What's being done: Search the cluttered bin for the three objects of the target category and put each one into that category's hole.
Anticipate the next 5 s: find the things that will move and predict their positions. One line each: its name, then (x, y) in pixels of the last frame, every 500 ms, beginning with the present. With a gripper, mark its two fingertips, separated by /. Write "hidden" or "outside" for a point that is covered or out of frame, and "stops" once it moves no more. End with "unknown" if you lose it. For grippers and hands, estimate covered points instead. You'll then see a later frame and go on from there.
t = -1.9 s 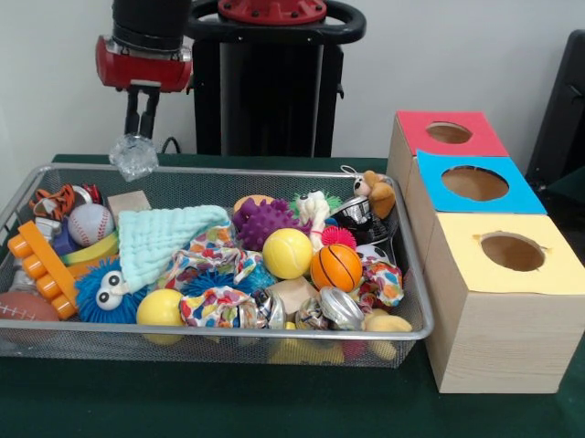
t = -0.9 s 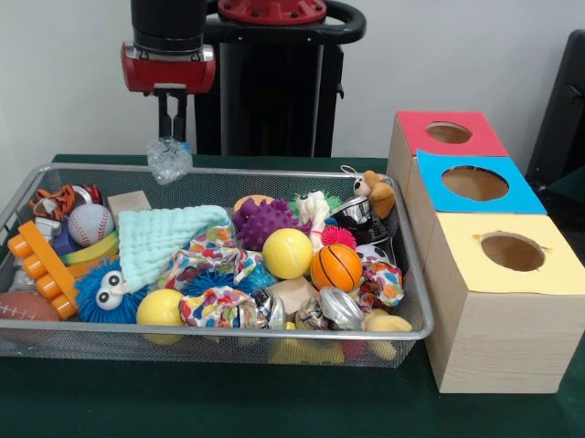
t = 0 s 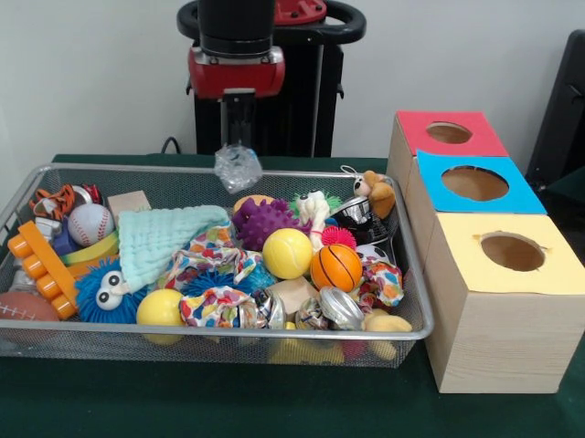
crushed clear plastic bottle: (238, 168) (287, 162) (322, 133) (339, 113) (365, 109) (388, 117) (402, 126) (416, 134) (427, 140) (439, 140) (445, 142)
gripper: (236, 148)/(236, 148) (288, 141)/(288, 141) (322, 114)/(322, 114) (337, 85)/(337, 85) (368, 88)/(368, 88) (390, 97)/(390, 97) (403, 105)/(403, 105) (418, 114)/(418, 114) (430, 122)/(430, 122) (454, 136)/(454, 136) (462, 145)/(462, 145)

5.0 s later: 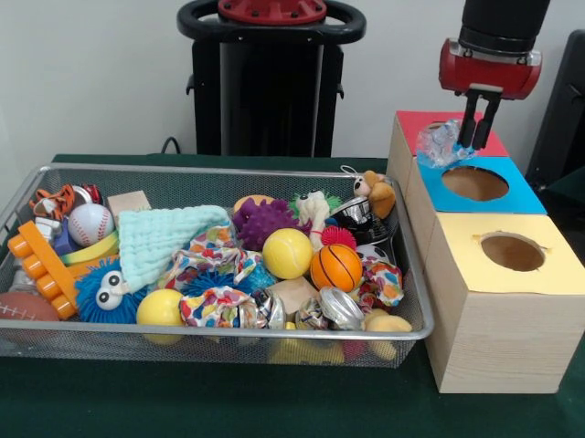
gripper: (462, 145)/(462, 145) (478, 141)/(478, 141) (488, 141)/(488, 141) (479, 137)/(479, 137) (453, 116)/(453, 116) (428, 100)/(428, 100) (414, 96)/(414, 96) (400, 97)/(400, 97) (404, 96)/(404, 96) (414, 94)/(414, 94) (413, 100)/(413, 100)

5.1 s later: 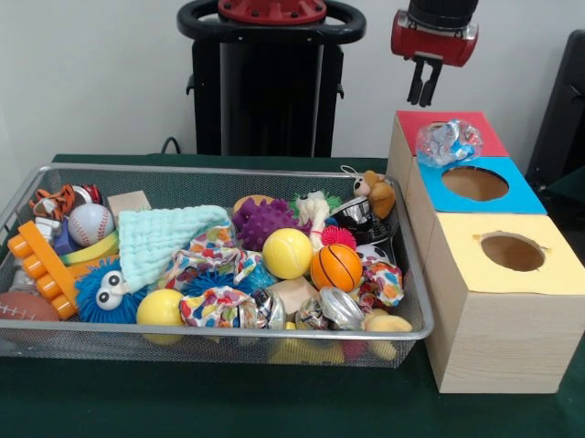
crushed clear plastic bottle: (449, 142) (449, 142) (449, 142) (449, 142) (449, 142) (449, 142) (453, 145) (457, 154) (462, 166) (474, 184) hidden
gripper: (411, 104)/(411, 104) (412, 112)/(412, 112) (421, 119)/(421, 119) (420, 119)/(420, 119) (425, 122)/(425, 122) (441, 133)/(441, 133) (446, 144)/(446, 144) (442, 154)/(442, 154) (435, 157)/(435, 157) (439, 162)/(439, 162) (438, 163)/(438, 163)

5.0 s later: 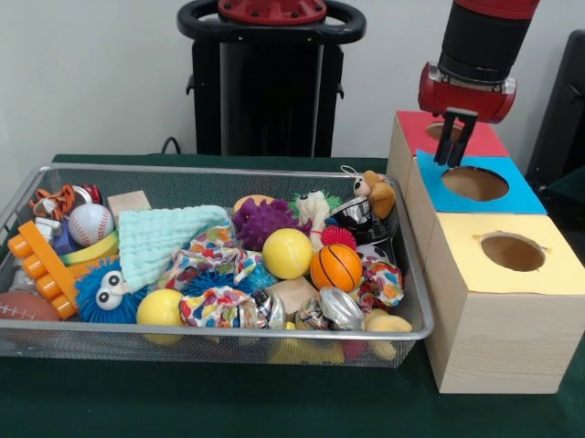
gripper: (439, 162)/(439, 162) (423, 164)/(423, 164) (361, 172)/(361, 172) (311, 177)/(311, 177) (304, 181)/(304, 181) (305, 179)/(305, 179) (299, 177)/(299, 177) (292, 176)/(292, 176) (284, 172)/(284, 172) (270, 168)/(270, 168) (269, 170)/(269, 170)

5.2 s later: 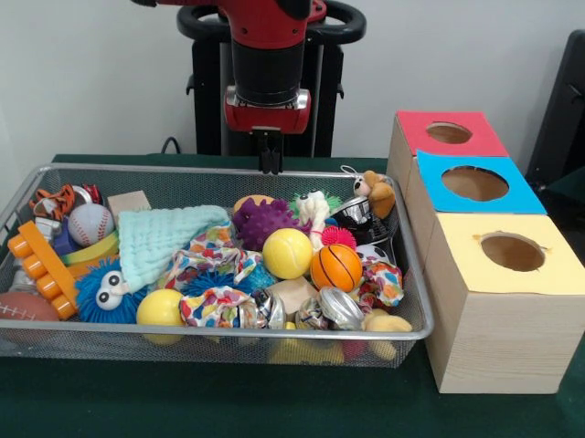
purple spiky toy: (266, 224) (266, 224) (266, 224) (266, 224) (266, 224) (268, 227) (271, 232) (274, 235) (283, 244) stops
yellow tennis ball: (288, 254) (288, 254) (288, 254) (288, 254) (288, 254) (288, 254) (287, 256) (284, 262) (286, 273) (284, 282) (279, 288)
small orange basketball: (336, 268) (336, 268) (336, 268) (336, 268) (336, 268) (336, 268) (336, 268) (336, 269) (346, 267) (356, 267) (356, 272)
crushed drink can: (330, 311) (330, 311) (330, 311) (330, 311) (330, 311) (330, 311) (330, 311) (331, 311) (348, 308) (371, 308) (382, 308)
crushed drink can: (256, 311) (256, 311) (256, 311) (256, 311) (256, 311) (256, 311) (256, 311) (255, 311) (250, 310) (244, 308) (240, 306)
wooden cube: (293, 304) (293, 304) (293, 304) (293, 304) (293, 304) (293, 304) (293, 304) (294, 305) (295, 309) (291, 313) (286, 316)
colourful dotted cloth: (217, 308) (217, 308) (217, 308) (217, 308) (217, 308) (217, 308) (217, 308) (216, 308) (213, 308) (208, 308) (204, 307)
yellow wedge block: (302, 348) (302, 348) (302, 348) (302, 348) (302, 348) (302, 348) (302, 348) (302, 348) (302, 348) (296, 347) (290, 347)
gripper: (267, 171)/(267, 171) (265, 173)/(265, 173) (264, 181)/(264, 181) (263, 187)/(263, 187) (264, 192)/(264, 192) (272, 216)/(272, 216) (291, 236)/(291, 236) (290, 248)/(290, 248) (304, 275)/(304, 275) (310, 288)/(310, 288) (318, 304)/(318, 304)

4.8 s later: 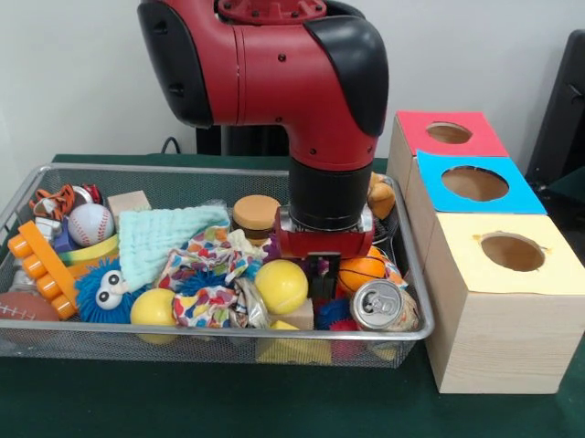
purple spiky toy: (291, 250) (276, 233) (258, 224) hidden hidden (268, 230) (263, 229) stops
yellow tennis ball: (281, 287) (276, 290) (263, 286) (269, 278) (268, 278) (263, 277) (259, 284) (258, 303) (260, 312) stops
small orange basketball: (360, 269) (345, 277) stops
crushed drink can: (241, 307) (236, 306) (229, 303) (226, 305) (206, 303) (178, 297) (166, 293) (170, 298) stops
wooden cube: (288, 316) (283, 316) (280, 310) (285, 308) stops
colourful dotted cloth: (206, 308) (200, 307) (190, 305) (185, 303) (166, 302) (138, 304) (119, 312) (127, 316) stops
colourful dotted cloth: (209, 259) (204, 257) (198, 258) (198, 259) (195, 260) (197, 257) stops
smooth yellow ball: (157, 316) (154, 316) (148, 316) (145, 315) (132, 314) (119, 316) (112, 316) stops
yellow wedge block: (292, 347) (286, 347) (274, 346) (267, 346) (252, 344) (247, 342) stops
gripper: (316, 297)/(316, 297) (314, 315)/(314, 315) (297, 324)/(297, 324) (266, 325)/(266, 325) (246, 322)/(246, 322) (214, 308)/(214, 308) (176, 285)/(176, 285) (165, 273)/(165, 273) (171, 269)/(171, 269) stops

